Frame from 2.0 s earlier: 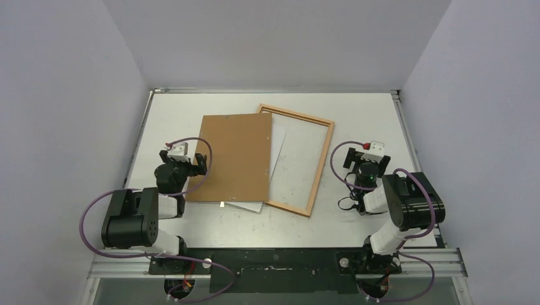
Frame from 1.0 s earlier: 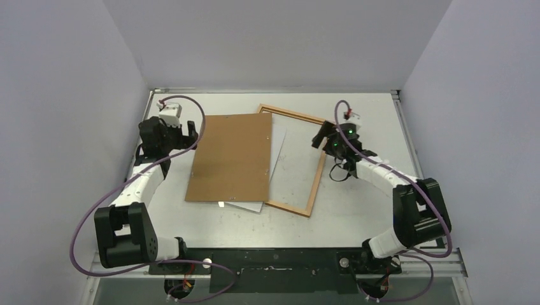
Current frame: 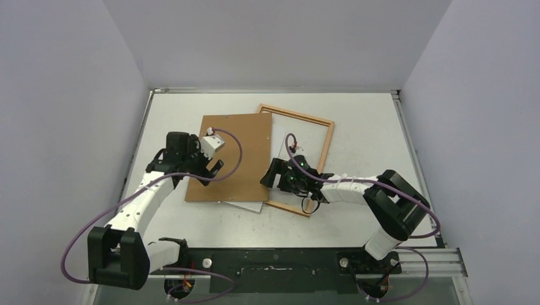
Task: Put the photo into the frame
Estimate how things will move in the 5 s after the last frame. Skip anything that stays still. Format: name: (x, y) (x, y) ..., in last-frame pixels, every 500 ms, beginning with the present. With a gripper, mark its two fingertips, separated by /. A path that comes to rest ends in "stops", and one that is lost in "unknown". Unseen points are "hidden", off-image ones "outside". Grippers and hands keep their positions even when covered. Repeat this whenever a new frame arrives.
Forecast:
brown backing board: (232, 157) (232, 157) (232, 157) (232, 157) (231, 156) (223, 150) (210, 143) (184, 149) (172, 155) (175, 153) (188, 148)
photo print of a plant: (240, 160) (240, 160) (240, 160) (240, 160) (239, 158) (234, 151) (227, 143) (199, 146) (178, 155) (181, 153) (202, 149)
robot's left gripper: (198, 157)/(215, 174) (179, 157)/(199, 169) (162, 157)/(183, 164) (166, 154)/(187, 161) (173, 154)/(192, 162) (165, 121)/(189, 130) (138, 112)/(166, 112) (140, 137)/(162, 128) (157, 161)/(177, 152) (170, 168)/(188, 160) (187, 161)/(206, 156)
robot's right gripper: (261, 182)/(280, 186) (254, 178)/(270, 184) (256, 175)/(269, 185) (255, 172)/(266, 183) (259, 176)/(262, 179) (248, 144)/(250, 144) (224, 133)/(227, 132) (187, 153)/(189, 152) (184, 164)/(186, 162) (186, 163)/(189, 161) (195, 159)/(197, 158)

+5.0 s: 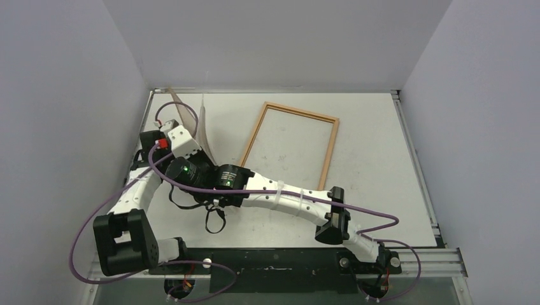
wooden picture frame: (289, 153) (296, 149) (302, 147) (316, 145) (322, 143) (322, 143) (322, 143) (316, 157) stops
brown backing board: (189, 147) (201, 143) (189, 155) (209, 156) (218, 157) stops
photo print of a plant: (203, 148) (217, 144) (195, 157) (206, 160) (213, 164) stops
robot's left gripper: (189, 162)/(208, 156) (200, 161)/(218, 155) (152, 157)/(169, 146) (153, 163)/(167, 149) (156, 165)/(167, 151) (162, 161)/(182, 156) (167, 162)/(189, 162) (168, 163)/(190, 164) (160, 163)/(182, 164) (154, 171)/(175, 172) (146, 166)/(167, 168)
robot's right gripper: (195, 159)/(198, 157) (203, 156)/(205, 155) (181, 170)/(184, 168) (166, 181)/(185, 170) (205, 176)/(228, 165) (256, 144)/(277, 142) (269, 159)/(279, 158) (276, 191)/(282, 188) (247, 159)/(269, 153) (245, 155)/(265, 154) (242, 153)/(262, 153)

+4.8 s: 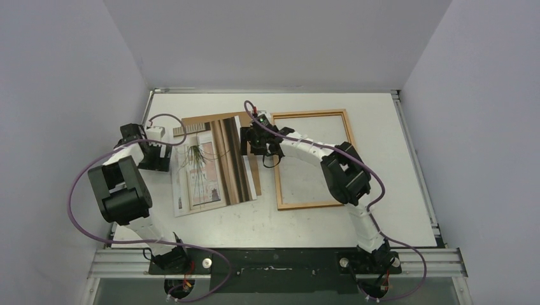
photo print of a plant: (213, 164) (212, 164) (212, 164) (212, 164) (209, 163) (205, 162) (209, 160) (216, 157) (221, 157) (224, 161) (224, 161)
clear plastic sheet: (213, 164) (212, 164) (212, 164) (212, 164) (209, 163) (205, 162) (209, 160) (216, 157) (221, 157) (225, 160) (227, 159)
robot's left gripper: (147, 167)/(168, 169) (149, 162)/(169, 165) (153, 160)/(172, 163) (155, 159)/(173, 162) (156, 158)/(175, 161) (156, 158)/(175, 161) (156, 158)/(176, 161) (162, 151)/(182, 154) (176, 155)/(195, 158) (183, 163)/(202, 168) (181, 162)/(200, 167)
robot's right gripper: (242, 152)/(262, 152) (243, 150)/(261, 152) (241, 145)/(256, 150) (240, 144)/(253, 150) (237, 143)/(247, 150) (226, 141)/(232, 148) (230, 152)/(233, 153) (235, 137)/(237, 138) (237, 132)/(240, 132) (240, 140)/(247, 141) (243, 130)/(247, 132)

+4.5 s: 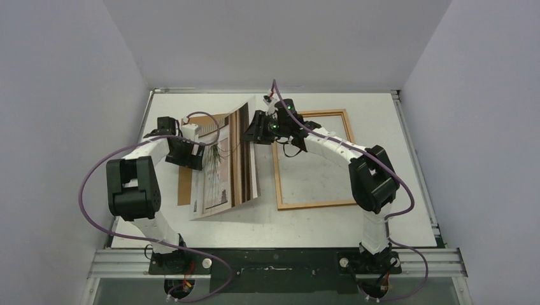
wooden picture frame: (316, 158) (316, 158) (316, 158) (316, 158) (316, 158) (316, 158) (315, 158) (315, 158) (303, 159) (290, 160) (283, 161)
brown backing board: (218, 157) (218, 157) (218, 157) (218, 157) (218, 157) (218, 157) (218, 157) (218, 157) (208, 156) (198, 155) (192, 155)
photo print of a plant: (224, 161) (223, 161) (222, 161) (219, 162) (215, 166) (215, 166) (215, 166) (215, 166) (204, 165) (191, 165) (184, 164)
clear plastic sheet: (225, 160) (227, 159) (229, 159) (239, 154) (274, 137) (323, 128) (335, 131) (345, 135) (330, 136) (312, 138) (297, 141)
robot's left gripper: (183, 163)/(202, 168) (181, 162)/(200, 167) (181, 162)/(199, 167) (172, 156)/(192, 160) (176, 146)/(196, 152) (229, 145)/(247, 157) (265, 154)/(283, 165) (270, 157)/(278, 163) (255, 155)/(263, 160) (234, 156)/(246, 164) (229, 132)/(247, 137)
robot's right gripper: (240, 140)/(246, 141) (243, 130)/(246, 132) (247, 132)/(248, 132) (259, 116)/(260, 116) (292, 94)/(294, 94) (343, 87)/(345, 88) (367, 91)/(369, 92) (364, 96)/(365, 97) (355, 104)/(357, 105) (336, 106)/(337, 106) (310, 105)/(311, 105)

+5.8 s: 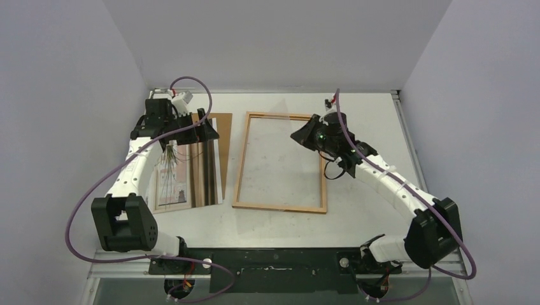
clear plastic sheet: (277, 150) (279, 154) (281, 158) (282, 159) (282, 160) (283, 161) (283, 161) (283, 161) (282, 161) (280, 160) (277, 159)
robot's left gripper: (200, 138)/(219, 135) (200, 148)/(221, 148) (210, 155)/(230, 157) (213, 158)/(232, 161) (215, 160)/(232, 162) (215, 160)/(232, 162) (215, 159)/(232, 162) (216, 159)/(232, 162) stops
robot's right gripper: (292, 135)/(293, 136) (307, 139)/(308, 140) (310, 143)/(311, 144) (315, 141)/(316, 142) (318, 145)/(319, 145) (318, 148)/(319, 149) (320, 148)/(321, 149) (319, 149)/(320, 150) (318, 151)/(320, 152) (316, 153)/(317, 154) (313, 149)/(314, 150)

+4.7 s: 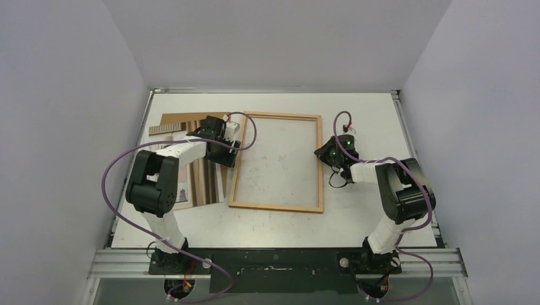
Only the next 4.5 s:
clear plastic sheet: (279, 160) (276, 158) (273, 156) (274, 149) (271, 142) (270, 152) (269, 157) (269, 159) (272, 157) (279, 151)
robot's left gripper: (221, 160)/(234, 165) (219, 161)/(232, 166) (220, 161)/(233, 166) (219, 159)/(232, 162) (210, 155)/(222, 155) (208, 154)/(220, 154) (215, 156)/(226, 158) (215, 158)/(225, 160) (219, 159)/(228, 161) (236, 171)/(244, 173)
robot's right gripper: (315, 152)/(316, 153) (309, 145)/(311, 146) (296, 142)/(298, 143) (296, 130)/(297, 131) (291, 117)/(292, 118) (292, 140)/(292, 141) (294, 143)/(295, 144) (295, 146)/(296, 148) (296, 146)/(296, 147) (305, 134)/(305, 135)

